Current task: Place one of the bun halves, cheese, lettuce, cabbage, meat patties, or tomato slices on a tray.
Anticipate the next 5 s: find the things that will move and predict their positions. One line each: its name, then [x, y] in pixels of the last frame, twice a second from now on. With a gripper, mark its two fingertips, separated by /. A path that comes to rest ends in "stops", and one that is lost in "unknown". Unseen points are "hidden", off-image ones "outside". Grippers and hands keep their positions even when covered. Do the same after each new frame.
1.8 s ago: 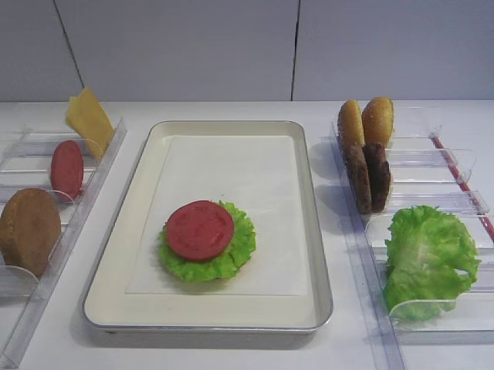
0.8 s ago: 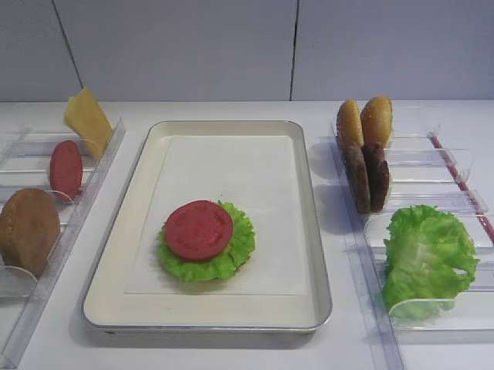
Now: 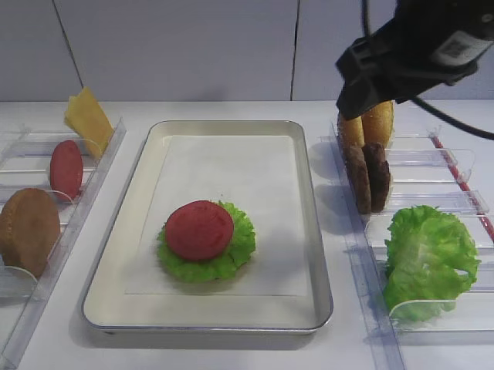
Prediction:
brown meat patty: [358, 178] [358, 178] [358, 178] [358, 178] [359, 177] [338, 138] [287, 151] [239, 178] [206, 203] [199, 205] [199, 213]
robot's right gripper: [346, 111]/[384, 98] [330, 145]/[369, 138] [323, 154]/[361, 148] [327, 165]/[357, 159] [347, 159]/[359, 157] [329, 111]/[342, 110] [283, 158]/[295, 161] [244, 160]/[252, 166] [213, 171]/[218, 176] [209, 184]/[214, 189] [209, 193]/[214, 198]

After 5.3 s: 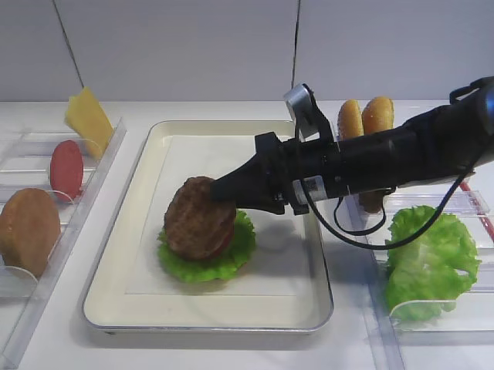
brown meat patty: [200, 218] [205, 223] [206, 224] stops
robot's right gripper: [209, 192]/[214, 198] [204, 186]/[222, 205] [208, 188]/[229, 202] [211, 193]/[233, 208] [226, 185]/[251, 190] [330, 119]/[362, 105] [431, 93]/[479, 76] outside outside outside outside

